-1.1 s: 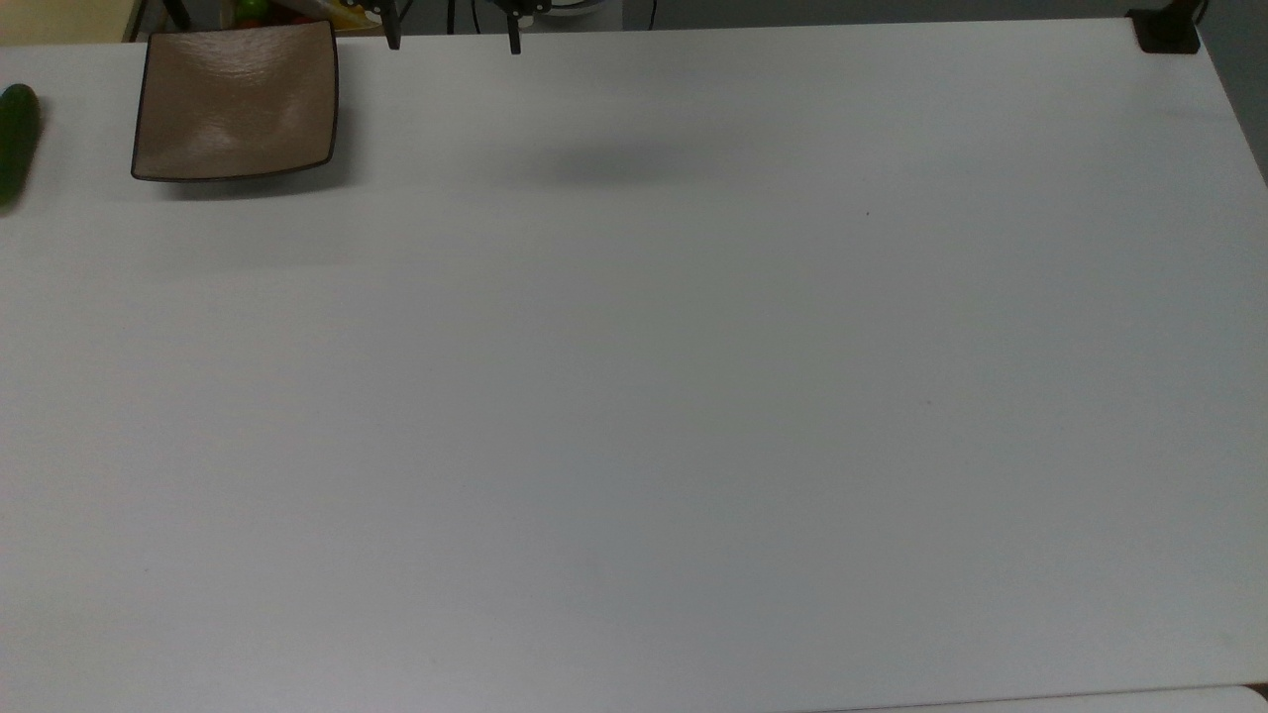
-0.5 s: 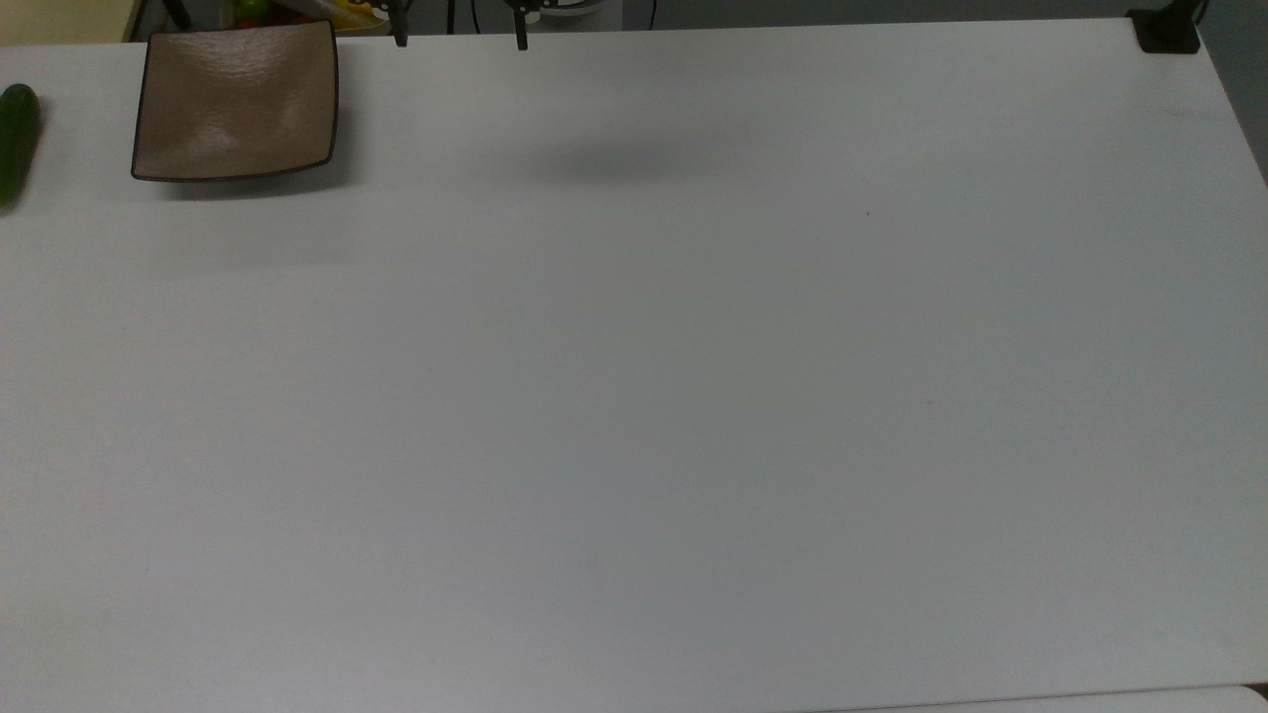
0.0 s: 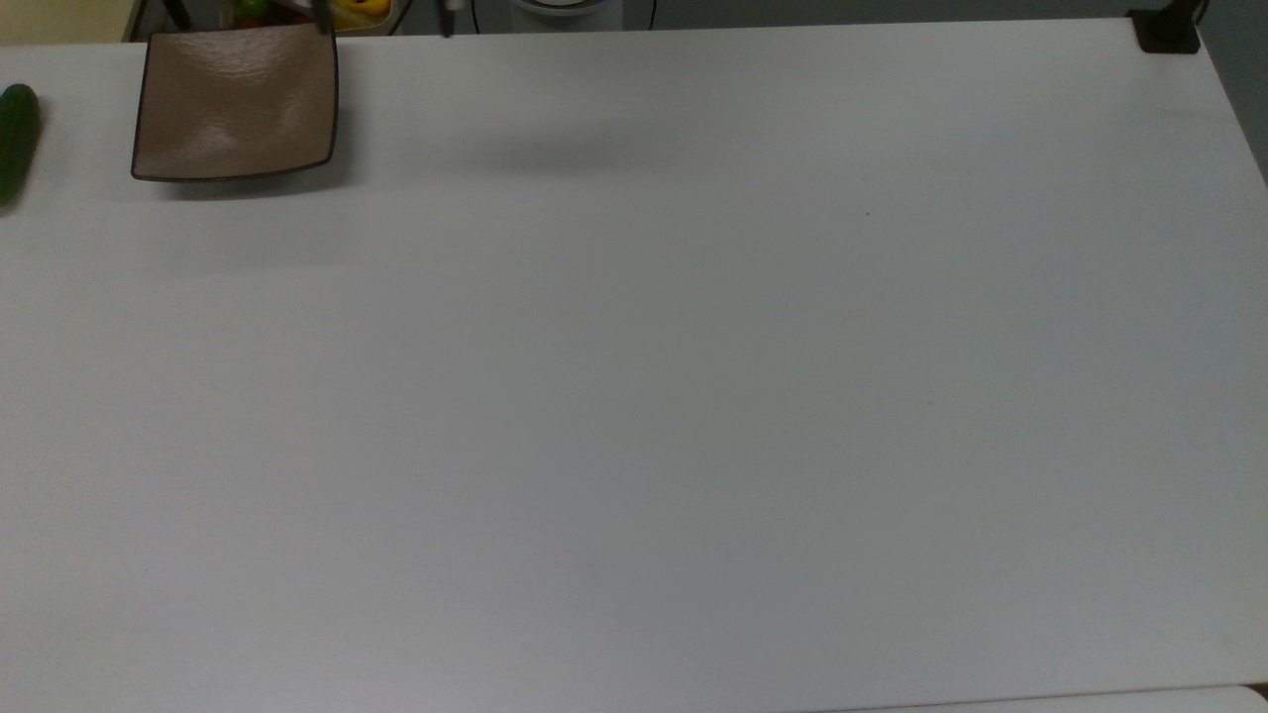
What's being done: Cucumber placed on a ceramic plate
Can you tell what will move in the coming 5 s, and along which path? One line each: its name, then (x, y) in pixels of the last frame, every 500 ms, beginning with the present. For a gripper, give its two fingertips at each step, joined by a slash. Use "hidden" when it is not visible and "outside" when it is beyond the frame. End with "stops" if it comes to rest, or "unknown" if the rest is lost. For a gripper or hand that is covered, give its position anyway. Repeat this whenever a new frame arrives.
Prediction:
green cucumber: (12, 147) (12, 147) (12, 147) (12, 147) (12, 147) (12, 147) (9, 147) (5, 132) (20, 90) (121, 65) (221, 101)
gripper: (312, 29)/(420, 29) (115, 30)/(223, 31) outside/(98, 27) outside/(51, 87) outside/(48, 148) outside/(60, 176) outside/(35, 177) outside/(32, 190) outside/(40, 112) (122, 93)/(162, 92) (204, 116)/(247, 111)

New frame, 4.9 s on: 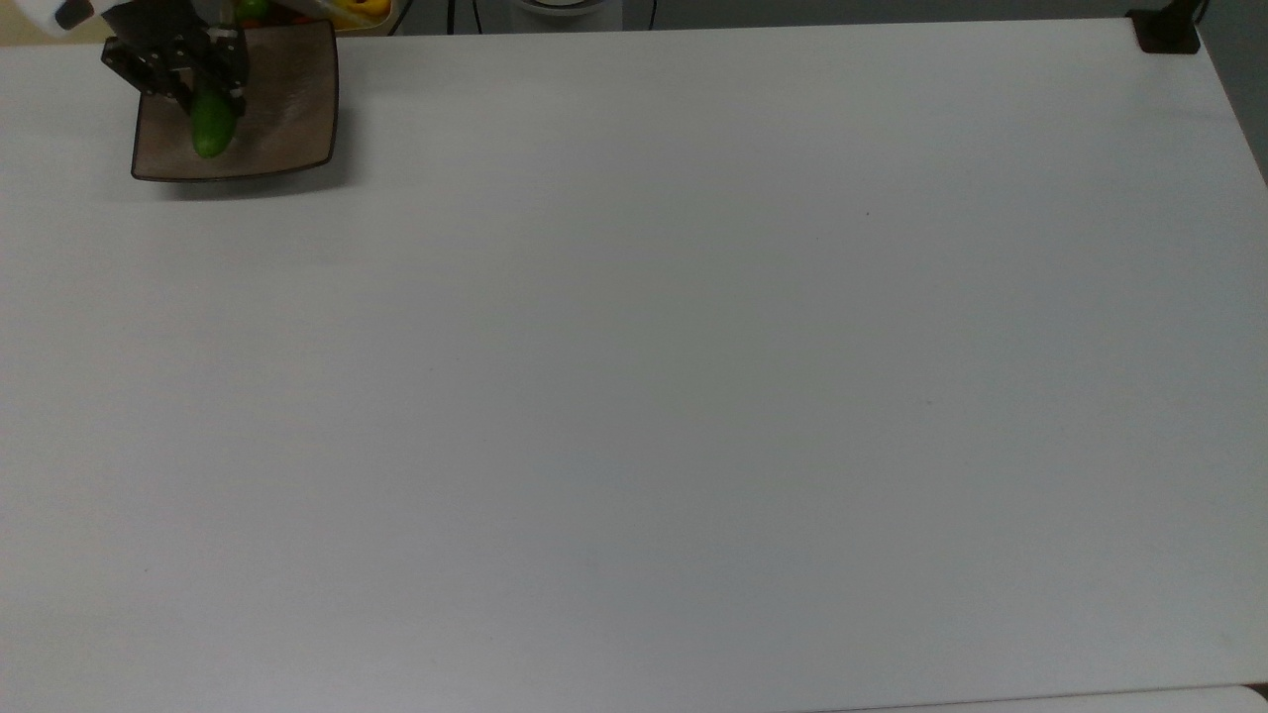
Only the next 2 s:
gripper: (200, 114)/(239, 109) (179, 112)/(255, 103) (182, 82)/(260, 72) outside outside

